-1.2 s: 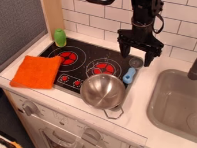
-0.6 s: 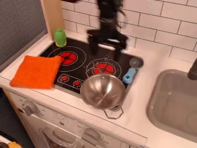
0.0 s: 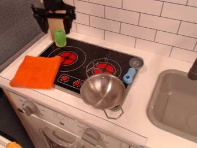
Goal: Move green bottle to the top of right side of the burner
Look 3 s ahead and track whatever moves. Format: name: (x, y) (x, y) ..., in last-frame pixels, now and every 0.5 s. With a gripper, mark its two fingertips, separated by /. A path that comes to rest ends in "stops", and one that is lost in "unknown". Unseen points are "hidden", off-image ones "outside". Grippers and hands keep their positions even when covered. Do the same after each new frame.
green toy bottle with yellow base: (60, 38) (60, 38) (59, 38) (58, 38) (78, 30) (99, 26) (105, 43)
black robot gripper: (45, 33)/(67, 34) (42, 30)/(63, 31) (46, 35)/(64, 35) (50, 38)/(65, 39) (70, 30)/(85, 32) (91, 26)/(106, 29) (97, 44)/(112, 47)

